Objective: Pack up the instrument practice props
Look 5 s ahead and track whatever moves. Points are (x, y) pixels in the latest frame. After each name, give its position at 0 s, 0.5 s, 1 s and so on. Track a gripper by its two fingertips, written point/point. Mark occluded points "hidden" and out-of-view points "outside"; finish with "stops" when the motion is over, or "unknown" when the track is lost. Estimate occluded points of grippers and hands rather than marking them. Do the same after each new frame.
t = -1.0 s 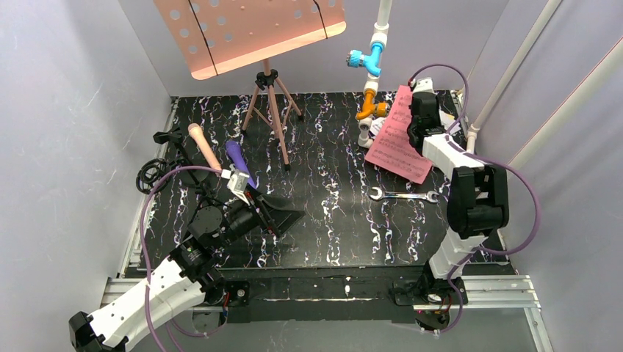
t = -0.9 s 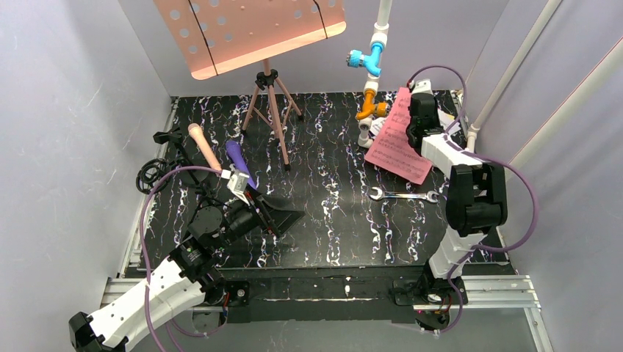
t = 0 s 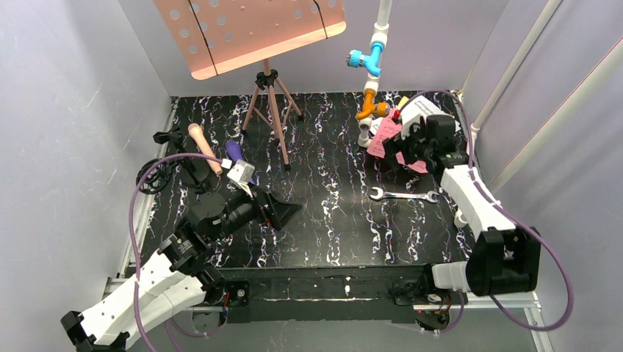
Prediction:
pink perforated music stand: (255, 51) (255, 51) (255, 51) (255, 51) (255, 51) (255, 51) (255, 51) (255, 51) (256, 51) (250, 58) (240, 67)
left gripper: (301, 205)/(299, 209) (298, 176)/(298, 181) (295, 147)/(298, 152) (290, 131)/(297, 133) (282, 112)/(293, 115) (274, 112)/(286, 115) (268, 118)/(280, 122) (273, 114)/(285, 118) (267, 107)/(280, 110) (264, 113)/(276, 117) (259, 128)/(272, 132)
right gripper: (383, 143)/(390, 163) (382, 162)/(392, 166) (382, 180)/(393, 168) stops

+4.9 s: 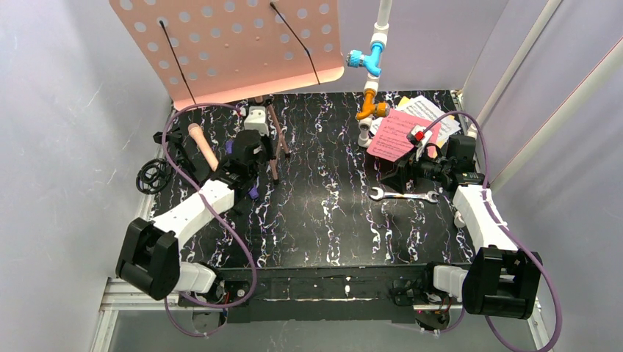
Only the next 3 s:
pink perforated music stand: (239, 66) (241, 71) (250, 76) (265, 82) (303, 91) (334, 98) (353, 102)
left gripper: (259, 126)/(272, 130) (262, 134)/(275, 139) (270, 145)/(279, 153) (283, 159)/(289, 167) (305, 170)/(311, 180) (324, 179)/(329, 189) (333, 182)/(338, 192)
right gripper: (382, 181)/(393, 167) (382, 181)/(393, 167) (381, 185)/(391, 168) (377, 196)/(383, 172) (364, 199)/(367, 173) (351, 187)/(355, 163) (345, 178)/(350, 158)

